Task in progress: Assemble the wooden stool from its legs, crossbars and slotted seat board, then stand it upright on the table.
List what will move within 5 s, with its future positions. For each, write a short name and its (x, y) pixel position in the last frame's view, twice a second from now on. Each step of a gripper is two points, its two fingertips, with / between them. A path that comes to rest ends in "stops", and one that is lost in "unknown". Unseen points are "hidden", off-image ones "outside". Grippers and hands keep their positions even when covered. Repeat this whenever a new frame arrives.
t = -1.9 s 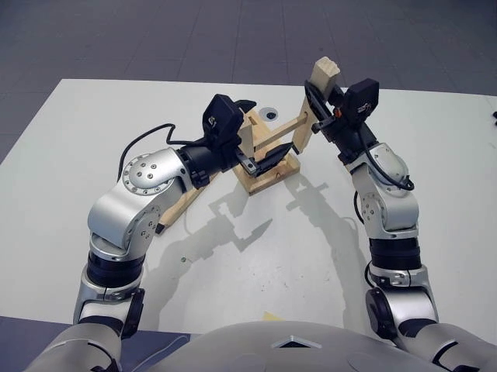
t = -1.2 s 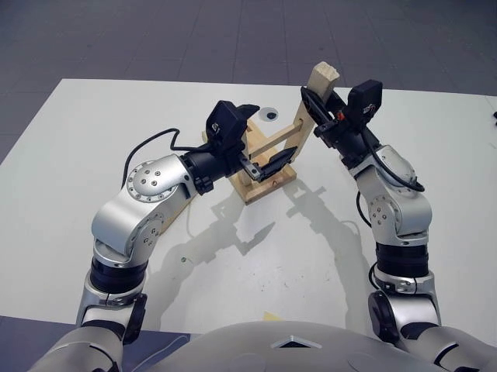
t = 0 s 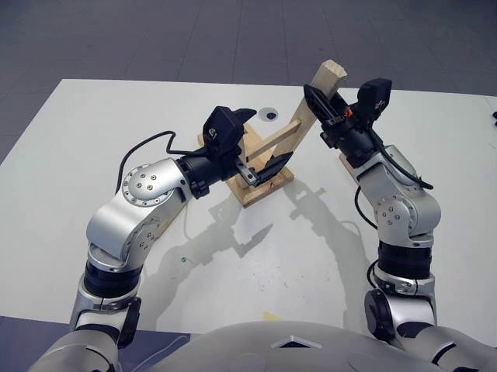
slotted wooden seat board: (245, 160) (244, 159) (244, 157) (246, 157) (262, 154) (275, 153) (280, 153) (280, 153) (279, 153) (278, 152) (274, 152)
wooden stool leg: (237, 154) (236, 153) (234, 153) (235, 152) (245, 146) (251, 142) (253, 139) (252, 138) (251, 138) (250, 138) (244, 137)
wooden stool leg: (307, 115) (304, 118) (303, 120) (301, 120) (318, 125) (333, 130) (338, 131) (335, 130) (335, 130) (333, 130) (326, 133)
short wooden crossbar: (273, 140) (270, 142) (267, 143) (267, 143) (281, 143) (291, 143) (293, 143) (292, 143) (292, 143) (290, 143) (284, 144)
left gripper: (256, 112)/(294, 152) (253, 110)/(289, 150) (248, 108)/(283, 148) (247, 110)/(282, 150) (230, 91)/(269, 129) (221, 81)/(264, 118) (218, 80)/(261, 116) (217, 81)/(261, 115) (201, 67)/(251, 95) (129, 3)/(202, 3) (153, 16)/(211, 16)
right gripper: (305, 85)/(328, 84) (302, 90)/(325, 88) (299, 95)/(321, 92) (296, 97)/(318, 94) (317, 102)/(339, 101) (328, 115)/(352, 113) (332, 115)/(369, 110) (351, 75)/(411, 69) (404, 17)/(464, 19) (444, 1)/(483, 3) (375, 5)/(414, 21)

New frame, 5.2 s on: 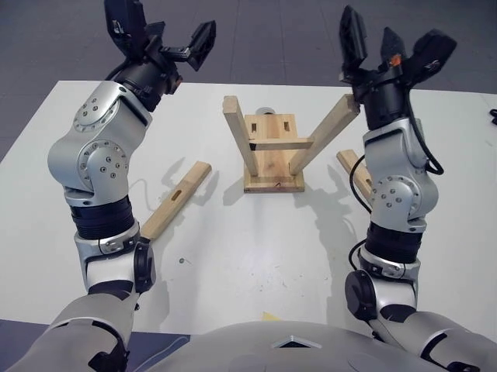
slotted wooden seat board: (273, 152) (273, 152) (269, 154) (265, 155) (266, 192) (269, 236) (299, 186) (306, 172) stops
wooden stool leg: (241, 136) (241, 136) (234, 137) (227, 138) (249, 140) (280, 143) (326, 102) (338, 91) stops
wooden stool leg: (324, 135) (324, 135) (317, 138) (310, 140) (262, 154) (204, 171) (259, 113) (273, 98) stops
short wooden crossbar: (281, 144) (282, 144) (275, 146) (268, 148) (256, 157) (243, 167) (293, 116) (305, 102) stops
left gripper: (163, 22)/(214, 21) (96, 130)/(153, 129) (130, 135)/(185, 138) (164, 141)/(218, 147) (152, 124)/(209, 128) (128, 102)/(189, 102) (118, 94)/(179, 94) (112, 88)/(175, 90) (111, 92)/(174, 94) (114, 107)/(175, 106) (110, 112)/(170, 111)
right gripper: (347, 6)/(387, 28) (401, 135)/(451, 153) (362, 139)/(414, 147) (323, 143)/(378, 141) (278, 170)/(321, 154) (231, 202)/(259, 172) (270, 159)/(307, 139) (364, 142)/(409, 134) (421, 148)/(469, 143) (393, 170)/(437, 157) (366, 178)/(404, 161)

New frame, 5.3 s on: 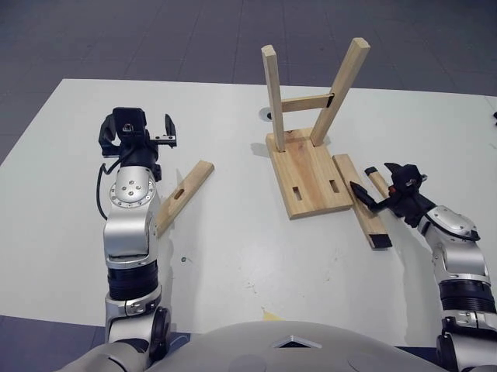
short wooden crossbar with black tips: (387, 191) (387, 192) (388, 192) (387, 192) (388, 173) (388, 87) (306, 35) (289, 45) (268, 60) (232, 96) (196, 133)
left gripper: (108, 115)/(167, 114) (114, 116)/(171, 115) (125, 118)/(182, 118) (130, 124)/(184, 124) (128, 109)/(183, 109) (151, 48)/(206, 45) (260, 0)/(299, 0) (260, 0)/(290, 0) (253, 8)/(275, 9) (220, 51)/(236, 52) (186, 93)/(197, 95)
right gripper: (350, 182)/(384, 164) (376, 169)/(410, 162) (379, 184)/(409, 176) (380, 194)/(398, 186) (382, 176)/(396, 170) (379, 93)/(400, 88) (294, 45)/(322, 32) (277, 54)/(303, 40) (264, 63)/(291, 46) (271, 72)/(311, 49) (279, 81)/(331, 51)

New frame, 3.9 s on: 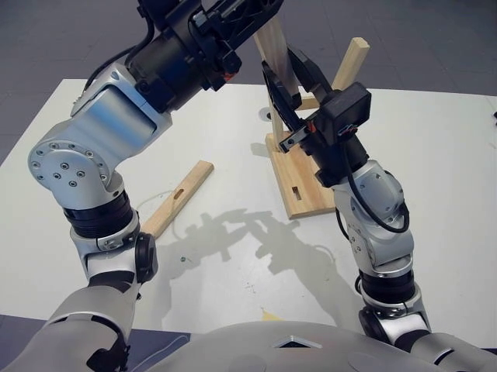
short wooden crossbar with black tips: (276, 53) (239, 89) (203, 126) (167, 162) (169, 171) (179, 165) (176, 167) (172, 170) (169, 171) (166, 171) (175, 168)
left gripper: (260, 0)/(283, 0) (226, 42)/(244, 43) (193, 85)/(205, 86) (159, 127)/(166, 129) (162, 138)/(169, 140) (174, 131)/(181, 133) (167, 132)/(174, 133) (162, 136)/(169, 137) (157, 137)/(164, 138) (155, 136)/(162, 137) (165, 133)/(172, 134)
right gripper: (262, 61)/(287, 46) (270, 70)/(307, 48) (277, 79)/(327, 51) (285, 88)/(347, 53) (286, 89)/(347, 55) (286, 90)/(346, 56) (285, 90)/(346, 56) (286, 92)/(346, 58) (282, 96)/(342, 62) (280, 98)/(340, 65) (280, 99)/(339, 66)

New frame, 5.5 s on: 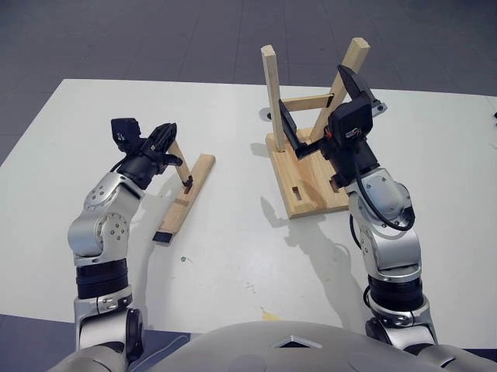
slotted wooden leg with black tip: (186, 198) (184, 197) (180, 201) (173, 207) (162, 210) (165, 210) (168, 201) (192, 170) (199, 165) (201, 168) (203, 170)
short wooden crossbar with black tips: (179, 160) (178, 165) (175, 170) (165, 178) (155, 183) (164, 178) (165, 168) (177, 117) (193, 96) (210, 85) (227, 74)
left gripper: (169, 123)/(176, 124) (167, 128)/(174, 129) (165, 134)/(173, 136) (153, 145)/(161, 146) (145, 150)/(153, 151) (167, 143)/(175, 145) (164, 126)/(173, 128) (170, 60)/(180, 61) (183, 42)/(194, 43) (197, 37)/(210, 39) (211, 33)/(225, 36)
right gripper: (279, 99)/(338, 64) (279, 99)/(338, 65) (280, 97)/(339, 63) (278, 99)/(336, 61) (273, 98)/(331, 58) (273, 95)/(330, 55) (273, 91)/(331, 51) (250, 100)/(301, 67) (246, 103)/(294, 78) (249, 103)/(295, 85) (251, 103)/(295, 93)

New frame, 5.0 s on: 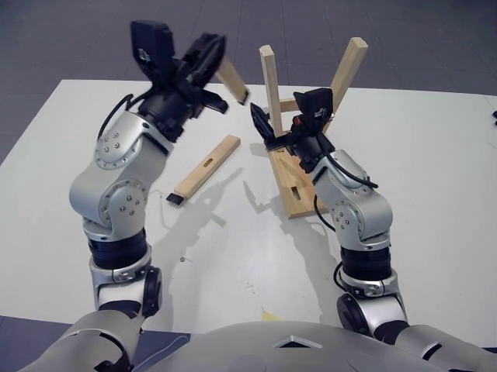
short wooden crossbar with black tips: (227, 74) (187, 129) (200, 146) (203, 147) (203, 149) (205, 151) (207, 153) (202, 148) stops
left gripper: (211, 33)/(225, 36) (180, 102)/(189, 106) (198, 122)/(205, 126) (203, 123)/(209, 128) (201, 125)/(207, 130) (201, 127)/(209, 133) (202, 130)/(214, 139) (182, 65)/(219, 70) (196, 88)/(234, 90) (171, 20)/(217, 16) (171, 69)/(210, 68)
right gripper: (251, 103)/(295, 93) (280, 111)/(325, 102) (283, 112)/(328, 103) (280, 113)/(326, 103) (281, 111)/(327, 101) (281, 109)/(327, 100) (280, 108)/(326, 100) (281, 107)/(327, 98) (276, 102)/(322, 95) stops

